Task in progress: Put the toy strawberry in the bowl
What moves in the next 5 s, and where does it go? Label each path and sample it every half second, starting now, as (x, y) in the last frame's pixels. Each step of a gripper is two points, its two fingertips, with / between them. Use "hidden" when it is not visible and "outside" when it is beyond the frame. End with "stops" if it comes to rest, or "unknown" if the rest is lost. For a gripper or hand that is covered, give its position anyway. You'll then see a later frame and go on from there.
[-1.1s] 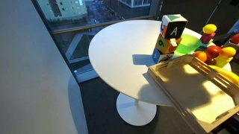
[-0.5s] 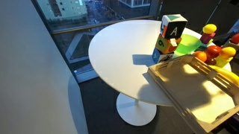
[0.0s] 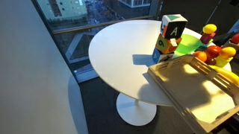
black robot gripper: outside outside outside outside outside outside outside (230, 27)/(238, 33) (228, 37)/(238, 43) (230, 38)/(238, 43) (232, 37)/(238, 42)

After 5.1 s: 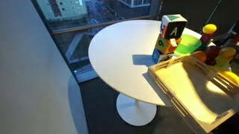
red toy strawberry: (236, 39) (232, 35) (227, 31) (216, 29) (205, 30) (198, 34) (197, 38) hidden hidden hidden hidden
black robot gripper: (232, 37)/(238, 41) (227, 33)/(234, 37) (223, 29)/(230, 32) (211, 28)/(219, 31) (201, 29)/(208, 31) (194, 33)/(201, 36) (192, 37)/(201, 40) (191, 37)/(203, 40) (196, 35)/(211, 38) (210, 27)/(224, 32) outside

